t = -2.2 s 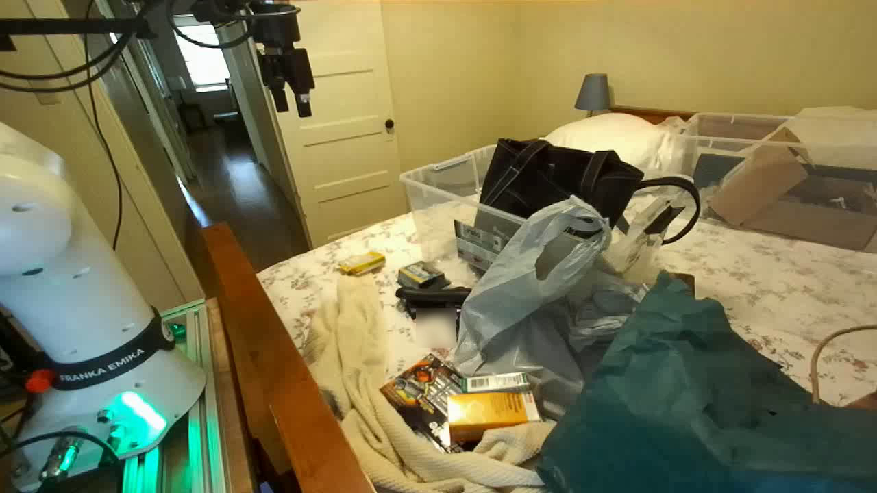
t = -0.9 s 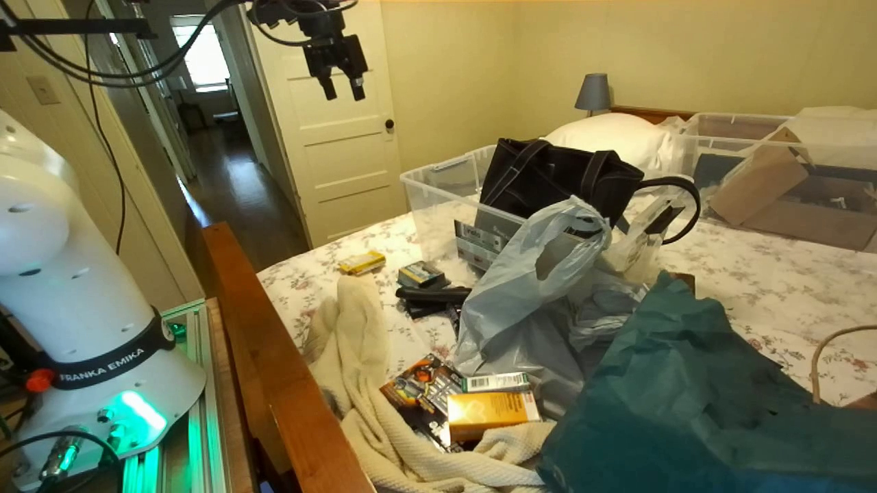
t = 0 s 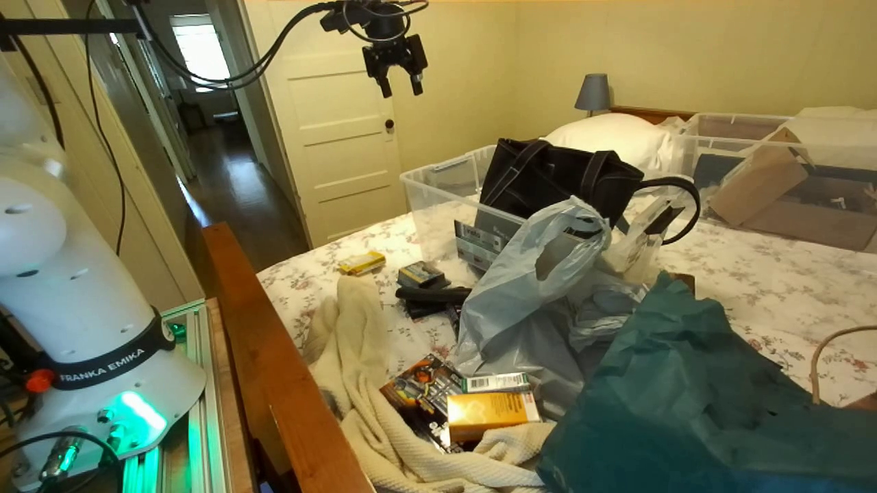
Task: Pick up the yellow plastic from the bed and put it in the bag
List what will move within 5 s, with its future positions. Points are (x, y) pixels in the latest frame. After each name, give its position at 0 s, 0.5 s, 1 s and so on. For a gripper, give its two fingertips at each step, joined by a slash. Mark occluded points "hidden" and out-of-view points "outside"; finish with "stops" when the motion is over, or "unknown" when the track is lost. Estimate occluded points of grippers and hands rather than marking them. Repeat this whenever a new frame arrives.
gripper: (419, 94)/(391, 97) (421, 96)/(394, 98) (424, 99)/(398, 100) (424, 99)/(398, 100) (424, 99)/(398, 100) (431, 103)/(411, 101) (445, 108)/(429, 101) (450, 111)/(434, 104) (450, 111)/(434, 104) (450, 111)/(434, 104) (467, 113)/(451, 107)

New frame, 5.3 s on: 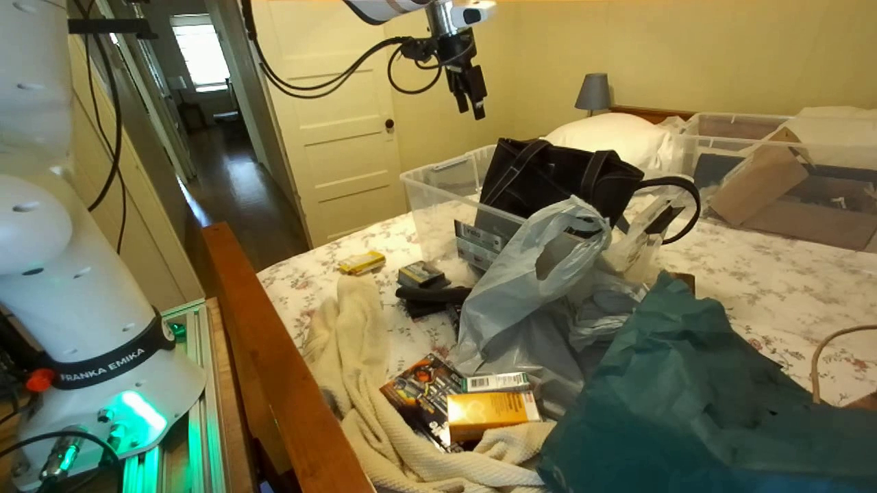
gripper: (480, 118)/(466, 112) (512, 139)/(503, 130) (527, 145)/(522, 135) (529, 152)/(528, 142) (538, 168)/(544, 158) (547, 181)/(556, 169) (544, 190)/(553, 177) (540, 195)/(550, 182) (538, 203)/(545, 194) (542, 195)/(547, 189) (546, 187)/(559, 170)

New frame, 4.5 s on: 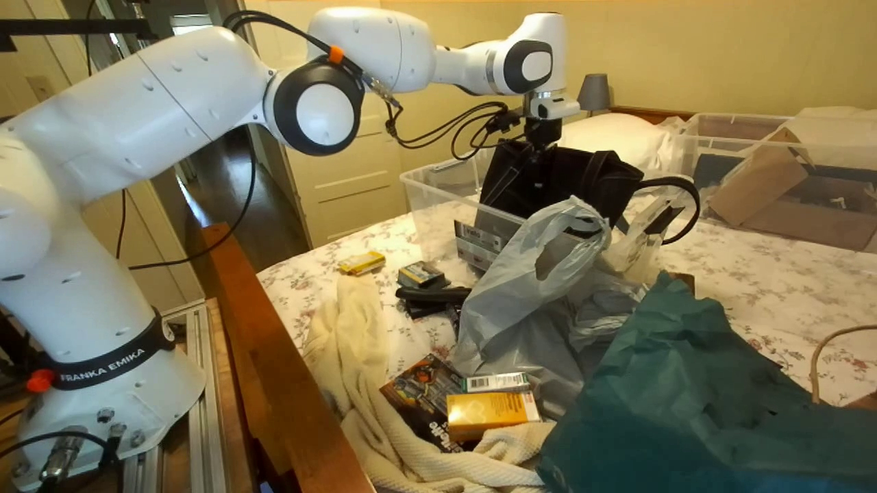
gripper: (541, 197)/(546, 191) (546, 187)/(559, 170) (541, 197)/(555, 180) (530, 210)/(540, 200) (532, 206)/(535, 204) (533, 202)/(533, 202) (532, 186)/(532, 186) (531, 173)/(531, 173) (527, 167)/(527, 167) (523, 166)/(523, 165) (519, 170)/(520, 170)

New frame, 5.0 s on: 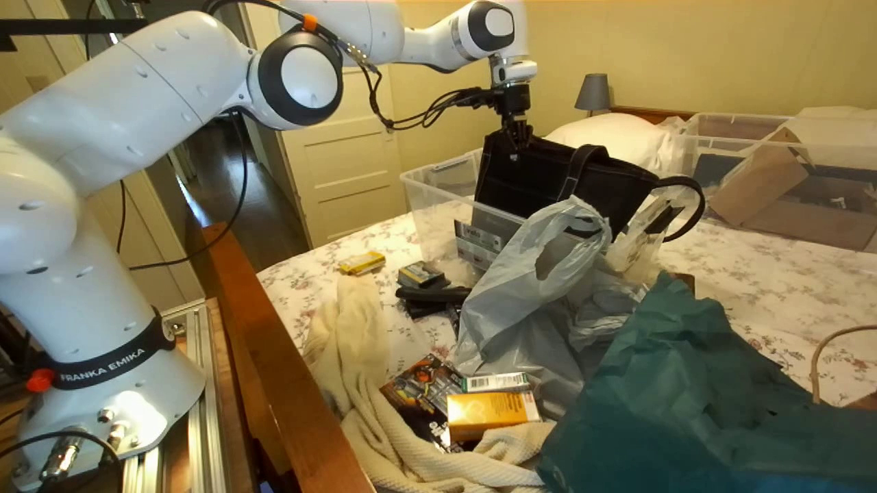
gripper: (519, 170)/(520, 170) (513, 175)/(514, 175) (509, 175)/(510, 175) (502, 177)/(503, 177) (504, 177)/(504, 177) (502, 177)/(503, 177) (500, 175)/(508, 174) (492, 152)/(521, 146) (466, 150)/(503, 142) (474, 147)/(507, 132) (478, 147)/(510, 131)

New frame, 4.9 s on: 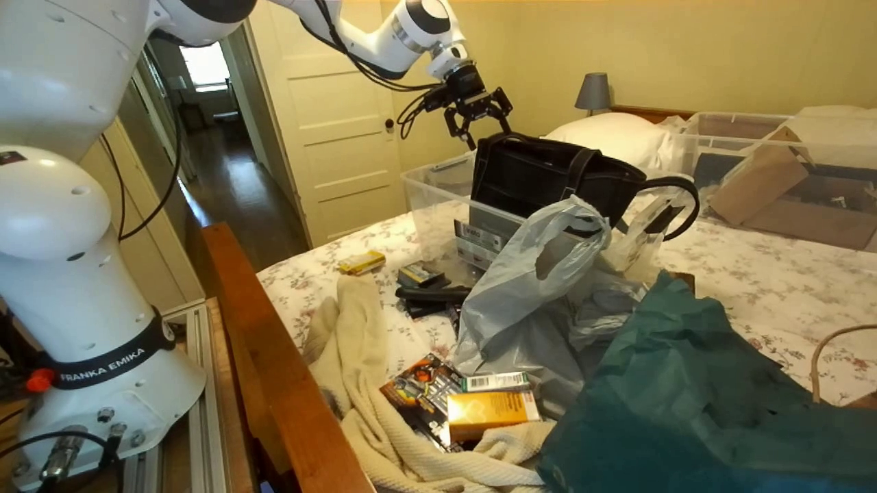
gripper: (476, 148)/(508, 133) (491, 121)/(517, 105) (477, 109)/(502, 99) (467, 106)/(494, 105) (467, 106)/(494, 105) (462, 92)/(480, 93) (442, 93)/(452, 96) (436, 122)/(437, 116) (416, 151)/(411, 144) (411, 158)/(405, 152) (398, 173)/(394, 165)

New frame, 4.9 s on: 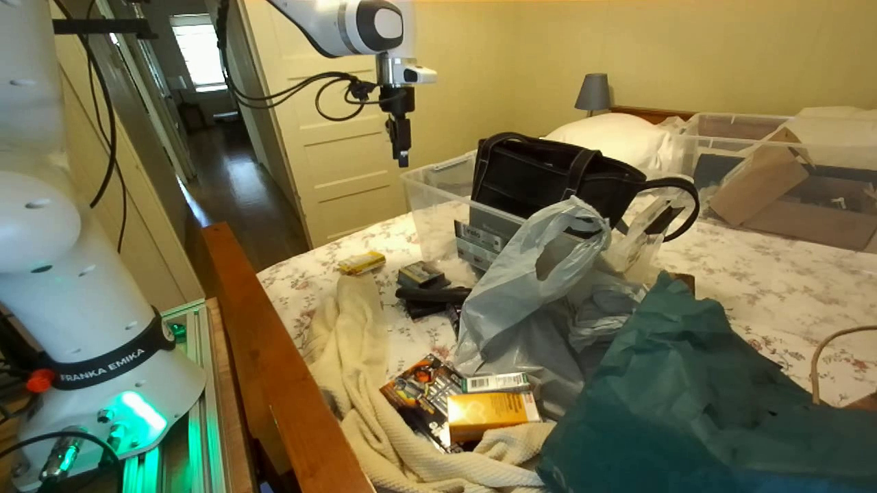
gripper: (404, 167)/(399, 160) (376, 186)/(376, 175) (358, 210)/(360, 200) (358, 229)/(359, 218) (366, 242)/(362, 230) (378, 250)/(367, 237) (386, 244)/(372, 228) (376, 242)/(366, 227) (350, 235)/(348, 223) (356, 246)/(353, 233) (362, 259)/(356, 245)

